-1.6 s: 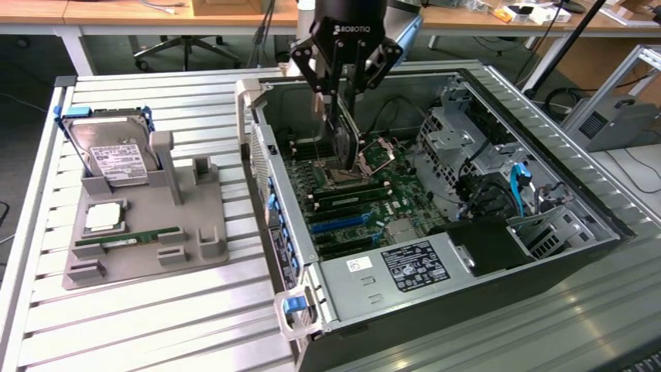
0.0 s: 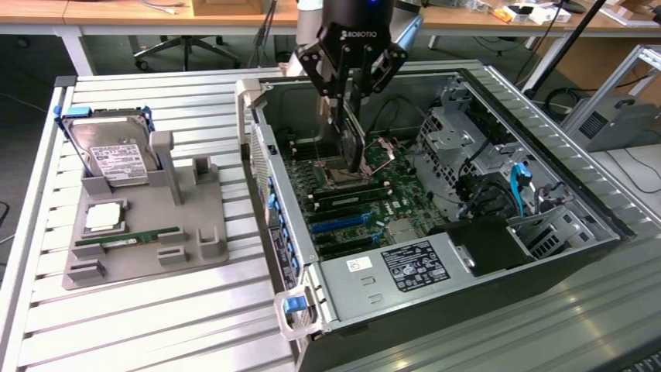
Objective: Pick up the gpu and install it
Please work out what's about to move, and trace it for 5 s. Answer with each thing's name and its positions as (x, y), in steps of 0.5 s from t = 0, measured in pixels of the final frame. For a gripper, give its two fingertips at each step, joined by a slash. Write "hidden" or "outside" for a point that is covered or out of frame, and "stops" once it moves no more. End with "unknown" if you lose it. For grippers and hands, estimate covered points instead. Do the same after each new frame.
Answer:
graphics card with black cooler: (346, 132) (347, 133) (348, 134) (350, 134) (352, 136) (354, 137) (355, 138) (358, 140) stops
gripper: (350, 119)/(338, 120) (351, 120)/(339, 121) (352, 121)/(340, 122) (353, 122)/(341, 123) (355, 123)/(343, 124) (357, 123)/(345, 124) (358, 124)/(346, 125) (360, 125)/(348, 126) stops

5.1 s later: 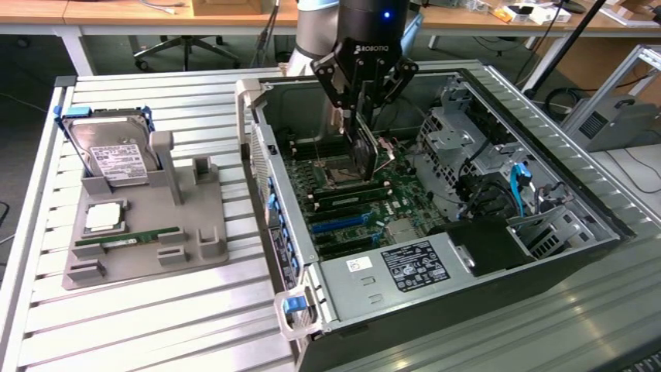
graphics card with black cooler: (359, 144) (360, 144) (362, 145) (364, 147) (370, 147) (376, 148) (378, 146) (379, 144) (380, 140) (385, 138) (390, 138)
gripper: (362, 129)/(351, 130) (363, 130)/(351, 131) (365, 132)/(353, 133) (367, 133)/(355, 134) (371, 134)/(359, 135) (376, 135)/(365, 136) (379, 134)/(368, 135) (380, 130)/(369, 131) (380, 126)/(370, 127) (386, 125)/(375, 126) (393, 126)/(383, 127)

